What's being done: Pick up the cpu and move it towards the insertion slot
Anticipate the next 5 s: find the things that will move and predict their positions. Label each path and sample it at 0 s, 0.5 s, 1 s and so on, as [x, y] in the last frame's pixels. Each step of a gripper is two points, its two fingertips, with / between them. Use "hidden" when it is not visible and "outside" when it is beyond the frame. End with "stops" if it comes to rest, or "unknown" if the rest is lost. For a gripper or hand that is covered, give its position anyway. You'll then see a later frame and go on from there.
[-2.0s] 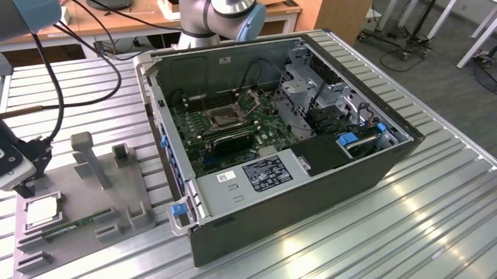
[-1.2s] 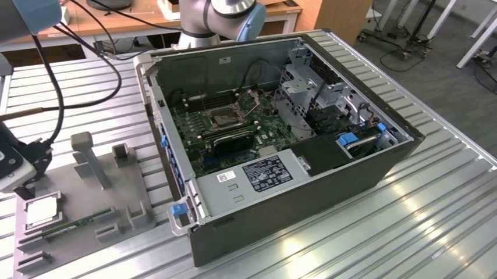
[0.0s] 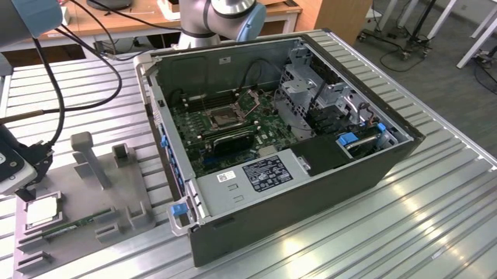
gripper: [73, 228]/[73, 228] [73, 228]/[73, 229] [74, 229]/[74, 229] [75, 230]/[74, 230] [75, 231]/[75, 231] [75, 233]/[75, 233] [75, 234]/[75, 234] [75, 234]/[75, 234] [75, 234]/[75, 234] [80, 232]/[70, 236] [86, 230]/[64, 237]

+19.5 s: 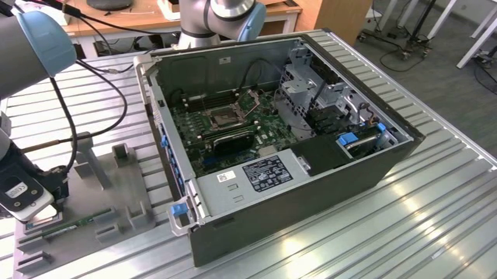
silver square CPU: [42, 210] [41, 209] [40, 209] [39, 208] [37, 206] [36, 205] [35, 204] stops

